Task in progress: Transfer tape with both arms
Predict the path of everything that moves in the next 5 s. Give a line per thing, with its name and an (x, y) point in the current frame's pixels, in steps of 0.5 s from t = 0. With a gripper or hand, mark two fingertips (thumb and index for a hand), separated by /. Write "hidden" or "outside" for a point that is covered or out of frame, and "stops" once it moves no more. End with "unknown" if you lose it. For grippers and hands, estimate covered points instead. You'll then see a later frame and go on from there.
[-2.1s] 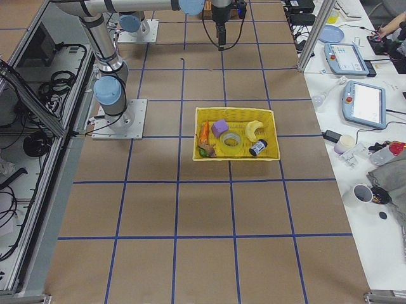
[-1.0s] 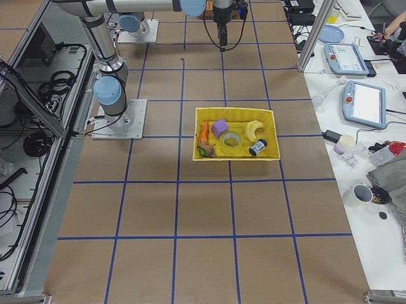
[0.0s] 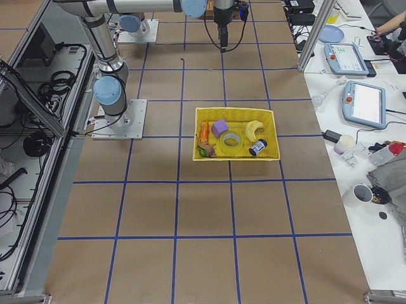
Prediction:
robot's right gripper: (221, 40)/(223, 52) (223, 39)/(225, 51) (224, 38)/(226, 51) (224, 39)/(226, 51) (225, 38)/(227, 51) (225, 39)/(227, 51) (227, 43)/(231, 55) (236, 80)/(247, 94) (241, 122)/(254, 135) (234, 139)/(246, 151) (233, 144)/(239, 151)

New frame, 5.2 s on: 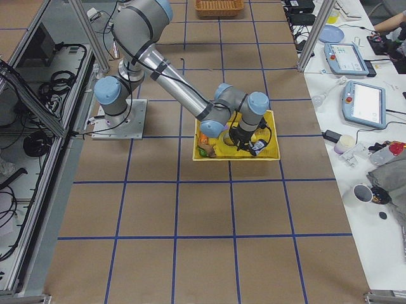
yellow tape roll: (231, 143) (241, 131) (248, 103) (249, 79) (247, 74) (246, 69) stops
human hand: (374, 28)/(371, 31) (373, 24)/(370, 27) (373, 22)/(372, 27) (373, 23)/(374, 28) (374, 26)/(374, 31) (375, 29)/(374, 33) (376, 28)/(376, 33) (376, 26)/(378, 32) (377, 25)/(379, 32) (378, 36)/(375, 40) (378, 37)/(375, 41)
robot's left gripper: outside outside outside outside/(219, 0) outside/(219, 1) outside/(219, 1) outside/(219, 0) outside/(219, 0) outside/(221, 0) (232, 5)/(235, 12) (241, 29)/(244, 35)
robot's right gripper: (235, 147)/(238, 150) (246, 141)/(249, 144) (256, 106)/(259, 109) (248, 73)/(249, 76) (240, 65)/(241, 68) (247, 68)/(248, 70) (246, 65)/(248, 71) (244, 48)/(249, 59) (234, 40)/(237, 52) (221, 36)/(223, 48) (220, 36)/(223, 48)

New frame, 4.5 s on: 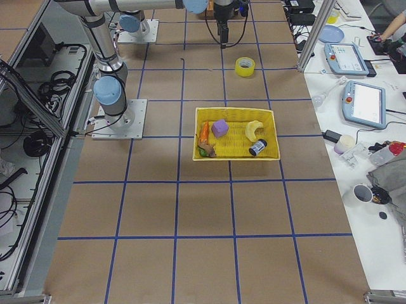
yellow tape roll: (245, 67) (245, 67) (245, 67) (245, 67) (247, 64) (248, 46) (248, 16) hidden hidden hidden hidden
robot's left gripper: (233, 7)/(236, 13) (241, 31)/(245, 36) (241, 47)/(245, 53) (242, 54)/(245, 60) (244, 60)/(245, 61) (248, 45)/(249, 47) (247, 9)/(247, 11) outside outside outside outside

